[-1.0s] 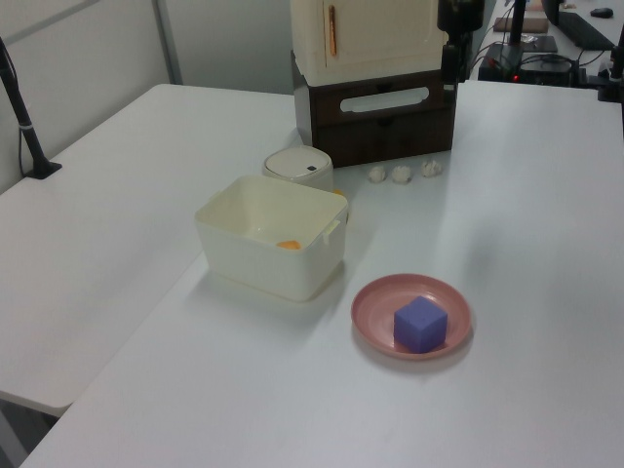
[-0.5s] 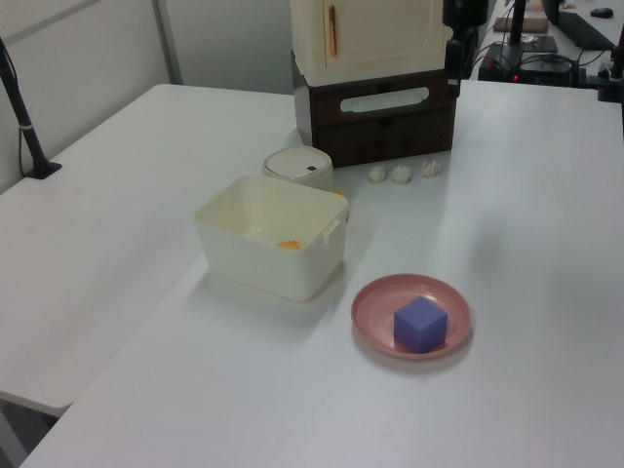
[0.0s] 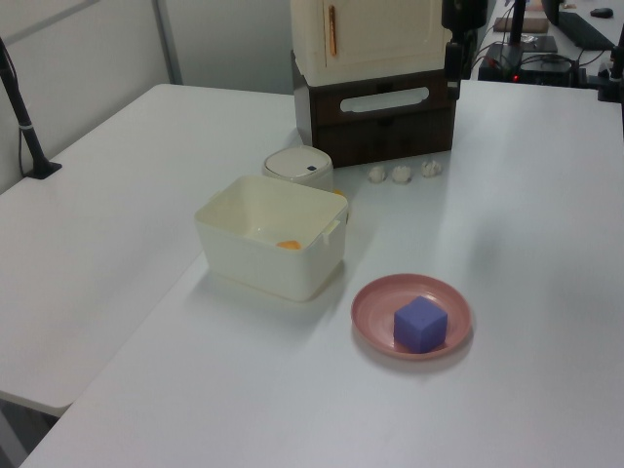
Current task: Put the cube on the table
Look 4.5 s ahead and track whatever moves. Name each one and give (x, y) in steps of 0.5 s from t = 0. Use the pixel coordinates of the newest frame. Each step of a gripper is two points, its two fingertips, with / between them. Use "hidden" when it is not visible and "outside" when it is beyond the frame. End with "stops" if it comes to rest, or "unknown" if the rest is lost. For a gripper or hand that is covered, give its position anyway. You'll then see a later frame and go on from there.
purple cube: (420, 325) (420, 325) (420, 325) (420, 325) (420, 324) (413, 312) (418, 225) (431, 221) (440, 225) (440, 225)
gripper: (464, 80)/(454, 99) (451, 125)/(448, 148) (430, 201)/(447, 229) (421, 258)/(453, 288) (415, 297)/(449, 327) (418, 297)/(437, 316) (426, 215)/(435, 231) (440, 188)/(443, 212) (441, 126)/(427, 151) (463, 86)/(445, 106)

